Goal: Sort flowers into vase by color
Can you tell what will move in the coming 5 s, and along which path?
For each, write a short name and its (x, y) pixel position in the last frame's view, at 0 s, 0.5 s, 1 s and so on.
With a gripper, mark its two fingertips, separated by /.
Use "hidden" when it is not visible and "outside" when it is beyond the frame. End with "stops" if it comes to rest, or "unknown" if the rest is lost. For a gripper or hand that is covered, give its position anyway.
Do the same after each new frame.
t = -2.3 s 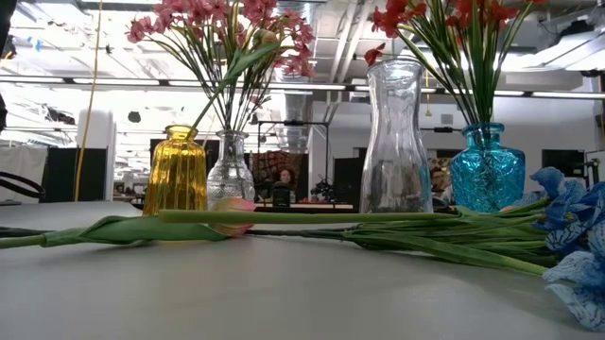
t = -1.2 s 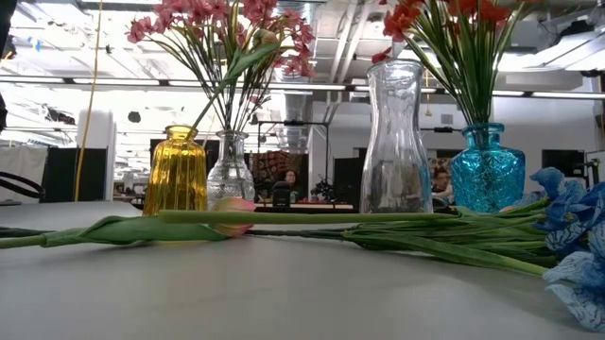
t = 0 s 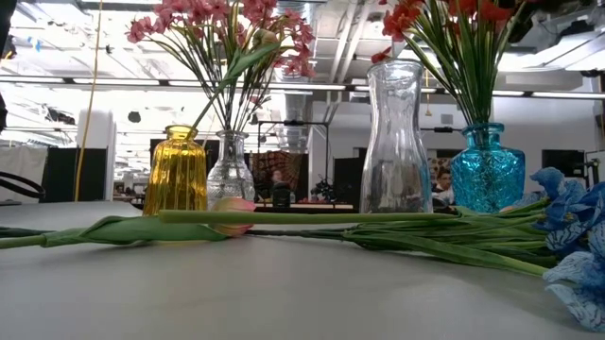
red flower bunch: (477, 31) (477, 39) (477, 43) (477, 48) (478, 54) stops
robot's right gripper: (472, 1)/(471, 4) (469, 34)/(468, 37) (471, 33)/(468, 38) (480, 42)/(470, 60) (494, 63)/(482, 79) (510, 45)/(496, 64) (557, 68)/(546, 88) outside outside outside outside

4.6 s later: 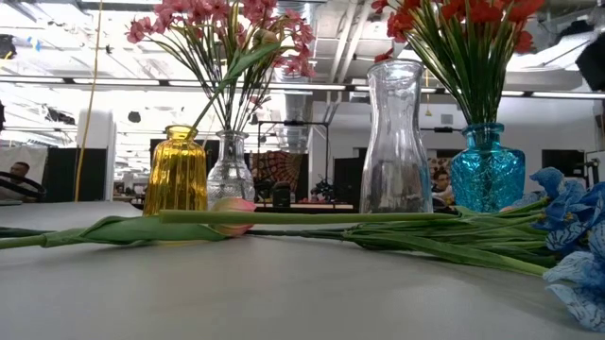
pink tulip with green stem: (359, 216) (359, 216) (359, 216) (354, 216) (348, 216) stops

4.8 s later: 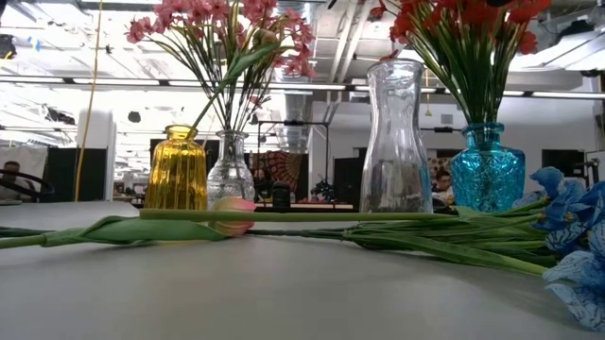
blue flower bunch: (333, 3) (333, 6) (334, 9) hidden hidden hidden hidden (389, 8) (419, 16) (416, 34) (422, 41)

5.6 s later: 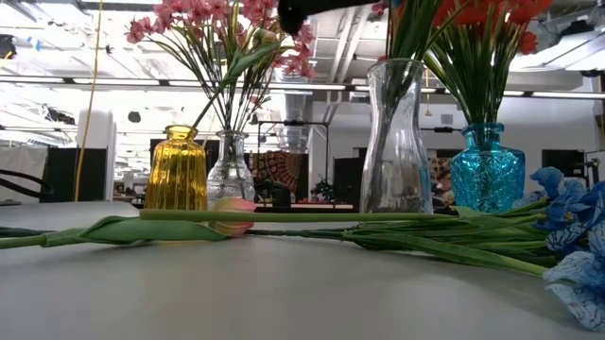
pink tulip with green stem: (345, 216) (345, 216) (345, 216) (345, 216) (365, 209) (386, 201) (402, 195) hidden hidden hidden hidden
robot's left gripper: outside outside outside (300, 162)/(311, 131) (286, 222)/(295, 208) (291, 249)/(297, 243) (334, 193)/(335, 192) outside outside outside outside

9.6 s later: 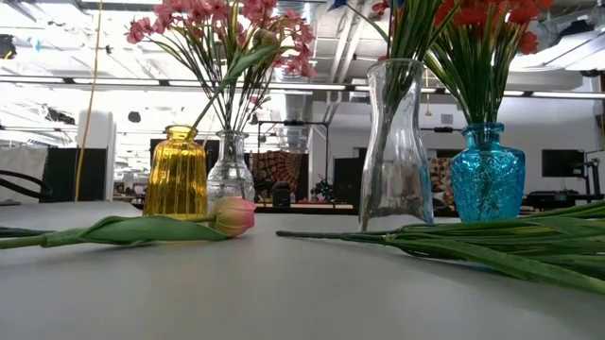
pink tulip with green stem: hidden hidden hidden (200, 62) (216, 59) (236, 56) (243, 59) stops
robot's left gripper: outside outside outside (220, 11)/(220, 11) (234, 31)/(234, 31) (227, 64)/(227, 64) (225, 72)/(225, 71) (214, 68)/(213, 59) (216, 8)/outside outside (433, 3)/outside

